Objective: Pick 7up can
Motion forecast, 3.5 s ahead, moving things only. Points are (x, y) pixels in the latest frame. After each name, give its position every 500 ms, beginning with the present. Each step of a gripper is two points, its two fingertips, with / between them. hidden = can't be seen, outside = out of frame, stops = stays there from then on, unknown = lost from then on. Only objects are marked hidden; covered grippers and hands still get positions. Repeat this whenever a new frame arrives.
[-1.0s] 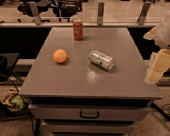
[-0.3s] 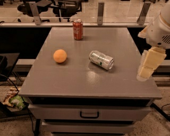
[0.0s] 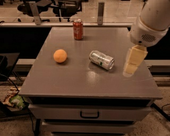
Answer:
silver 7up can: (101, 60) (101, 60) (101, 60) (101, 60) (101, 60) (101, 59) (101, 56) (100, 45)
robot gripper: (127, 75)/(129, 35) (111, 72)/(117, 37) (101, 70)/(111, 39) (96, 69)/(108, 43) (94, 69)/(108, 48) (98, 65)/(105, 53) (98, 61)/(105, 50) (97, 51)/(103, 40)

